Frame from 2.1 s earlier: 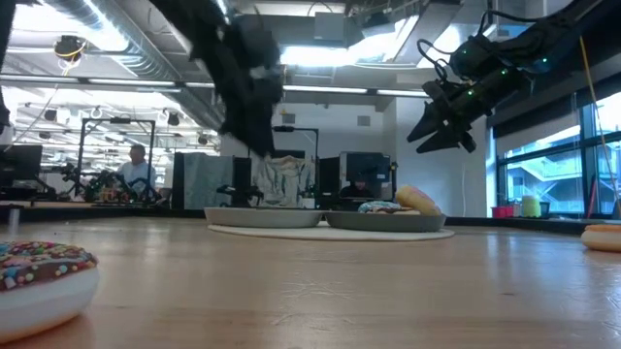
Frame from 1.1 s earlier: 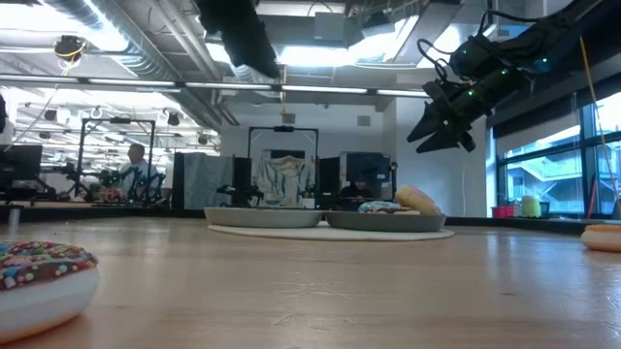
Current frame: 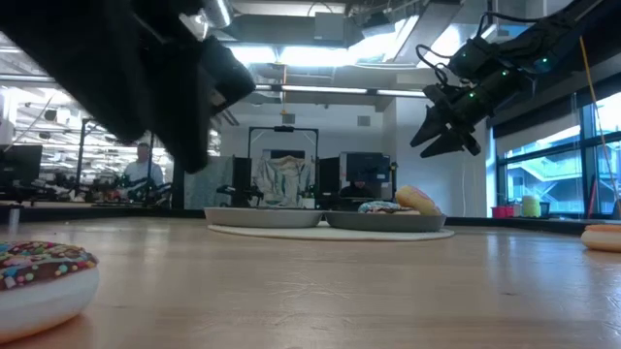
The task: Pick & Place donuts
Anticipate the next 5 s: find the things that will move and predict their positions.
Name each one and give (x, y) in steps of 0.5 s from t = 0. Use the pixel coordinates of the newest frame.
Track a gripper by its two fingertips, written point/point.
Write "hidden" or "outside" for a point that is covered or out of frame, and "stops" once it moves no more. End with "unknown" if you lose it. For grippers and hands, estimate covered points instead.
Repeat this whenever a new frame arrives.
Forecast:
chocolate sprinkle donut: (19, 292) (19, 292) (20, 292) (21, 293) (25, 295) (30, 295) (53, 282) (141, 226) (229, 169) (273, 148) (257, 179)
robot's left gripper: (181, 157)/(118, 129) (147, 162)/(68, 135) (137, 191)/(56, 174) (87, 244)/outside (80, 284)/outside (75, 286)/outside (57, 286)/(24, 288) (184, 177)/(181, 175) (270, 134)/(271, 133) (277, 146)/(278, 145) (255, 187)/(256, 186)
robot's right gripper: (411, 146)/(420, 156) (412, 147)/(420, 156) (412, 147)/(420, 156) (412, 147)/(421, 156) (412, 147)/(421, 156) (412, 147)/(420, 156) (412, 147)/(420, 156) (405, 132)/(412, 143) (413, 106)/(418, 118) (441, 46)/(442, 61) (435, 66)/(442, 77)

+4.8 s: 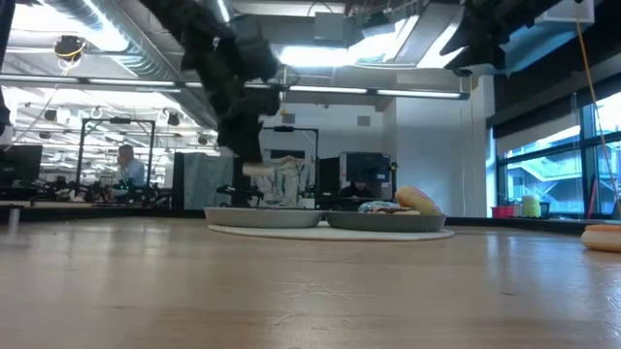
chocolate sprinkle donut: (259, 169) (254, 194) (248, 202) (238, 208) (238, 208) hidden hidden hidden hidden hidden hidden
robot's left gripper: (258, 171)/(259, 170) (255, 195)/(256, 194) (247, 204)/(249, 204) (234, 208)/(237, 207) (233, 208)/(237, 207) (233, 202)/(243, 201) (305, 117)/(312, 106) (316, 95)/(321, 84) (314, 100)/(320, 90) stops
robot's right gripper: (440, 56)/(445, 68) (426, 82)/(433, 92) (412, 74)/(418, 84) (412, 73)/(418, 84) (412, 73)/(418, 84) (412, 72)/(418, 83) (476, 79)/(486, 95) (516, 77)/(534, 91) (586, 159)/(609, 165) (612, 225)/outside outside

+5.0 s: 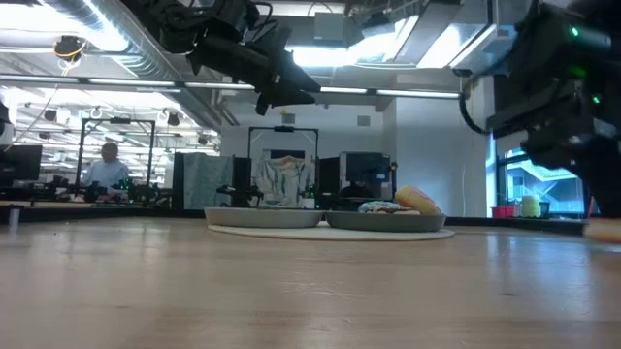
small orange frosted donut: (612, 232) (496, 146) (401, 102) (339, 85) (327, 70) (328, 69) (327, 74) (324, 98) (306, 165) (300, 188) (298, 201)
robot's left gripper: (314, 101)/(319, 91) (316, 99)/(321, 89) (315, 107)/(321, 95) (318, 86)/(326, 82) (312, 73)/(322, 69) (320, 70)/(323, 68) (320, 70)/(320, 70) (316, 98)/(316, 98) (292, 161)/(292, 161) (289, 189)/(289, 189) (285, 193)/(285, 193)
robot's right gripper: outside (493, 139)/(496, 141) (393, 96)/(395, 98) (338, 86)/(339, 88) (328, 72)/(329, 73) (327, 71)/(329, 73) (325, 70)/(327, 72) (345, 60)/(354, 71) (354, 58)/(364, 69) stops

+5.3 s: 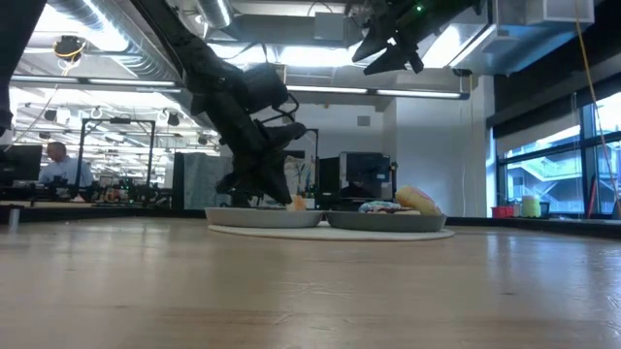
small orange frosted donut: (296, 208) (297, 208) (298, 208) (297, 209) (292, 210) (281, 211) stops
robot's left gripper: (287, 204)/(287, 204) (287, 204)/(289, 203) (285, 205)/(291, 202) (281, 207)/(293, 200) (274, 211)/(286, 205) (266, 204)/(278, 199) (267, 168)/(278, 162) (285, 135)/(293, 128) (295, 121)/(302, 114) (297, 117)/(304, 110) (297, 117)/(304, 110)
robot's right gripper: (353, 62)/(364, 73) (354, 62)/(364, 73) (354, 63)/(364, 73) (356, 67)/(366, 77) (356, 67)/(366, 77) (356, 67)/(366, 77) (370, 86)/(380, 95) (488, 110)/(497, 125) outside outside outside

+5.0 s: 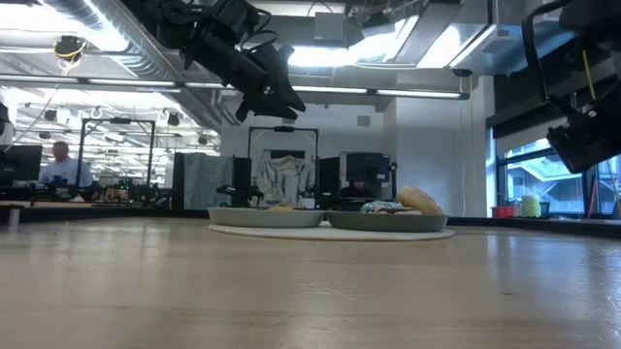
large blue frosted donut: hidden (612, 190) (458, 146) (382, 154) (358, 198) (359, 200) stops
robot's left gripper: (297, 117)/(304, 110) (297, 117)/(304, 110) (288, 133)/(295, 126) (264, 149)/(272, 145) (240, 126)/(249, 122) (239, 123)/(248, 119) (239, 122)/(248, 119) (245, 122)/(253, 117) (268, 146)/(273, 142) (311, 105)/(315, 100) (326, 87)/(331, 76)
robot's right gripper: outside outside (453, 145)/(454, 146) (373, 156)/(375, 157) (362, 199)/(365, 200) (360, 203)/(366, 203) (346, 183)/(354, 185) (358, 140)/(364, 145) (397, 113)/(404, 123) (530, 115)/(545, 133) outside

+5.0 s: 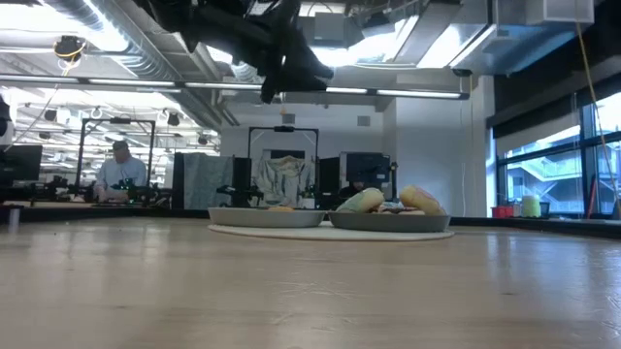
small pale donut: hidden hidden hidden hidden hidden hidden (367, 92) (305, 48) (304, 9) stops
robot's left gripper: (326, 87)/(331, 76) (334, 68)/(340, 56) (335, 65)/(341, 51) (335, 65)/(341, 52) (335, 64)/(341, 52) (319, 77)/(325, 68) (233, 77)/(240, 73) (243, 82)/(252, 81) (297, 34)/(305, 29) (300, 41)/(309, 34) (289, 35)/(304, 28)
robot's right gripper: outside outside outside outside outside outside (362, 99)/(363, 101) (305, 49)/(307, 51) (306, 18)/(308, 20) (308, 16)/(310, 17) (310, 13)/(312, 14)

